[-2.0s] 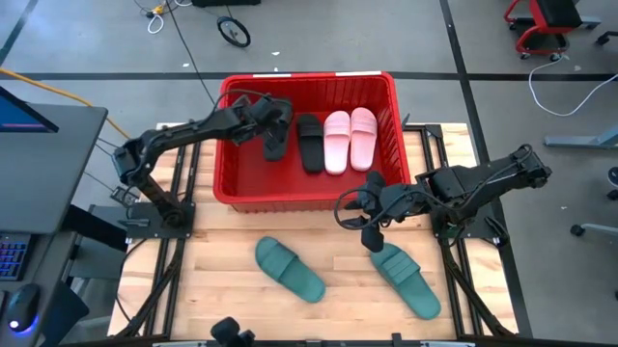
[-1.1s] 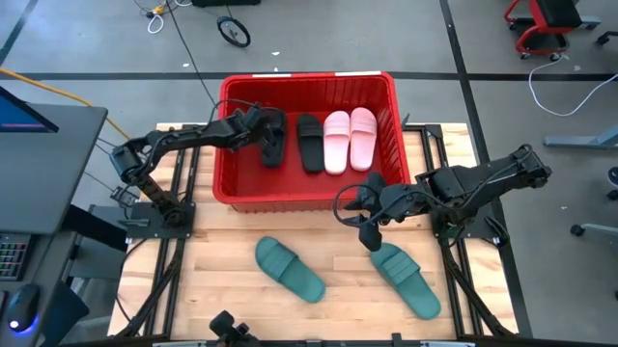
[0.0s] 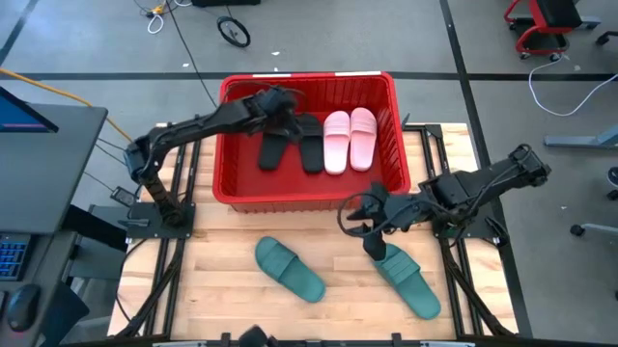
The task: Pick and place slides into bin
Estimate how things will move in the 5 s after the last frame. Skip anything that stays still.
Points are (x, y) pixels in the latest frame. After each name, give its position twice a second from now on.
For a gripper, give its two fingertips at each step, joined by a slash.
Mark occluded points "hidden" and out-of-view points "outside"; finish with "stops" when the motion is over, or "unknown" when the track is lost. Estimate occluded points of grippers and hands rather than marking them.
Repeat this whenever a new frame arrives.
green slide: (405, 280) (405, 280) (405, 280) (405, 280) (396, 240) (387, 200) (375, 167) (350, 163) (343, 167) (348, 178) (347, 184)
robot's left gripper: (288, 110)/(297, 119) (299, 127)/(306, 138) (306, 177)/(309, 191) (310, 186)/(314, 198) (314, 189)/(318, 201) (319, 187)/(323, 198) (331, 174)/(332, 184) (310, 139)/(311, 149) (299, 141)/(299, 150) (299, 140)/(300, 149) (298, 132)/(299, 140)
robot's right gripper: (345, 233)/(347, 220) (380, 280)/(383, 267) (409, 283)/(407, 271) (406, 275)/(405, 265) (401, 266)/(400, 265) (394, 253)/(394, 252) (375, 150)/(375, 150) (337, 154)/(337, 153) (338, 160)/(338, 160) (340, 173)/(338, 171) (342, 170)/(339, 164)

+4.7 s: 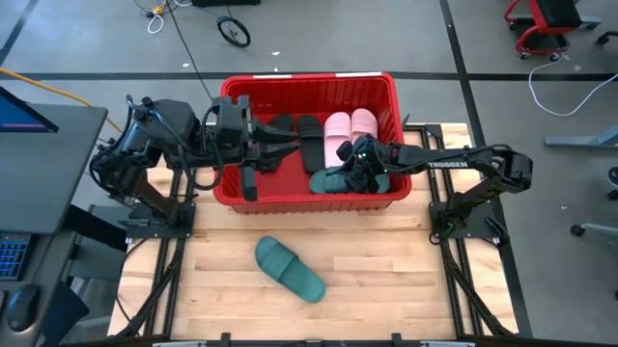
green slide: (290, 269) (290, 269) (290, 269) (290, 269) (290, 269) (290, 269) (288, 269) (295, 269) (335, 267) (315, 192) (293, 155)
robot's left gripper: (298, 136)/(299, 144) (298, 133)/(299, 139) (308, 173)/(311, 178) (313, 283)/(319, 289) (285, 271)/(296, 278) (284, 263)/(292, 268) (280, 260)/(286, 264) (290, 270)/(290, 270) (315, 265)/(315, 265) (299, 183)/(300, 183) (282, 145)/(282, 145)
robot's right gripper: (340, 177)/(336, 173) (349, 161)/(345, 154) (366, 151)/(367, 141) (379, 158)/(379, 148) (372, 172)/(372, 162) (372, 172)/(371, 162) (372, 172)/(371, 162) (372, 172)/(371, 162) (375, 171)/(374, 162) (384, 177)/(384, 169) (384, 177)/(384, 169)

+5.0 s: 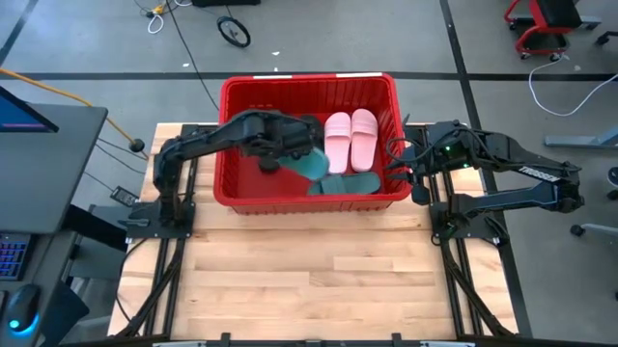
green slide: (293, 155) (288, 167) (284, 179) (281, 186) stops
robot's left gripper: (282, 145)/(282, 145) (261, 169)/(262, 169) (270, 188)/(274, 187) (263, 187)/(275, 185) (277, 142)/(290, 143) (240, 134)/(251, 141) (200, 129)/(208, 139) (208, 154)/(211, 164) (216, 196)/(210, 209) (226, 206)/(220, 218) (227, 207)/(222, 220)
robot's right gripper: (384, 177)/(384, 169) (385, 178)/(385, 170) (387, 179)/(386, 172) (387, 179)/(386, 172) (408, 178)/(407, 171) (441, 177)/(440, 170) (474, 178)/(473, 171) (471, 186)/(469, 179) stops

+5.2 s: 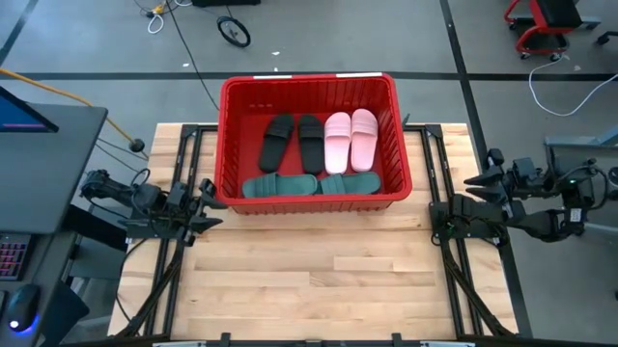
robot's right gripper: (466, 189)/(464, 182) (434, 202)/(429, 196) (407, 204)/(403, 199) (399, 194)/(396, 188) (397, 190)/(395, 184) (394, 191)/(393, 184) (399, 195)/(397, 188) (406, 228)/(401, 221) (424, 251)/(416, 247) (408, 249)/(403, 243) (403, 245)/(398, 239)

